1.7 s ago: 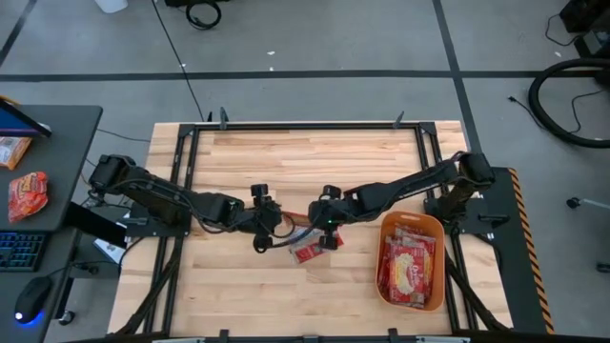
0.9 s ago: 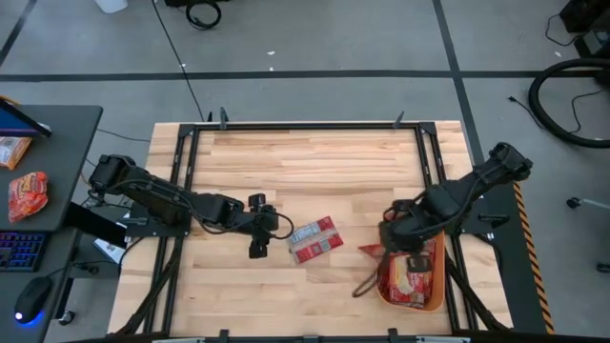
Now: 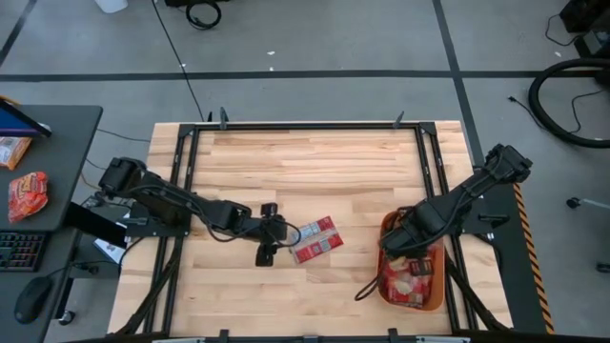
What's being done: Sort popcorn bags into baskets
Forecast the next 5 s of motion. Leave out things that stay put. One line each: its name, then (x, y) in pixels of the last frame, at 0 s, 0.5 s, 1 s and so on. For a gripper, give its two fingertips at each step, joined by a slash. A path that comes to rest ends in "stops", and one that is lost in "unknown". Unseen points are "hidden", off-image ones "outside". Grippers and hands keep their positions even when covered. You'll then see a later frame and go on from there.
robot's left gripper: (285, 232)/(284, 246) (285, 246)/(282, 259) (285, 246)/(282, 260) (285, 246)/(282, 260) (286, 245)/(283, 259) (286, 246)/(283, 259) (285, 247)/(282, 260) (290, 248)/(287, 261) (290, 237)/(285, 248) (289, 237)/(285, 244) (287, 243)/(286, 243)
robot's right gripper: (411, 252)/(410, 245) (407, 254)/(406, 245) (402, 246)/(399, 230) (380, 259)/(376, 244) (399, 271)/(395, 257) (410, 264)/(406, 251) (419, 264)/(423, 251) (405, 252)/(408, 239) (393, 252)/(397, 239) (360, 266)/(361, 252) (341, 270)/(340, 255)

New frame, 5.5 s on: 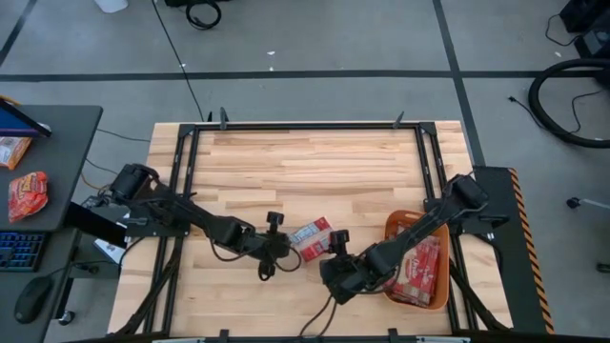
red popcorn bag: (310, 240) (310, 241) (318, 247) (330, 255) (342, 264) (381, 270) (400, 270) (412, 272) stops
robot's left gripper: (291, 243)/(291, 243) (295, 242)/(295, 243) (297, 245)/(297, 245) (296, 242)/(296, 254) (294, 242)/(293, 253) (294, 241)/(293, 253) (293, 241)/(292, 253) (293, 241)/(292, 253) (292, 240)/(291, 252) (281, 227)/(280, 239) (268, 206)/(268, 218)
robot's right gripper: (326, 267)/(324, 251) (312, 267)/(312, 251) (311, 257)/(311, 249) (320, 252)/(320, 251) (343, 261)/(343, 260) (384, 262)/(384, 261) (405, 264)/(405, 263) (428, 253)/(433, 249) (430, 244)/(436, 239) (406, 222)/(409, 218) (391, 213)/(391, 212)

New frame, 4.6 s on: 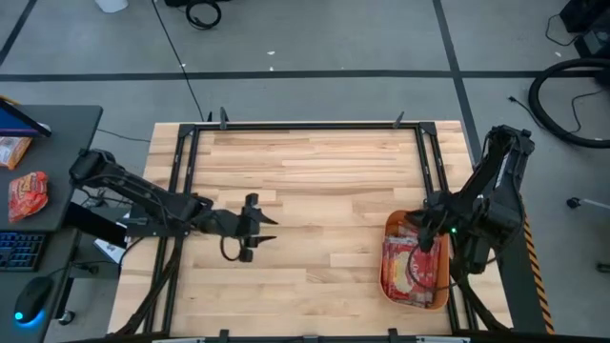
robot's left gripper: (279, 224)/(278, 237) (265, 201)/(265, 213) (253, 188)/(254, 198) (246, 186)/(246, 193) (246, 186)/(247, 193) (246, 190)/(247, 197) (246, 193)/(247, 201) stops
robot's right gripper: (404, 217)/(406, 214) (385, 214)/(386, 214) (368, 207)/(368, 207) (374, 193)/(374, 193) (382, 189)/(382, 189) (387, 187)/(387, 187) (382, 194)/(382, 194) stops

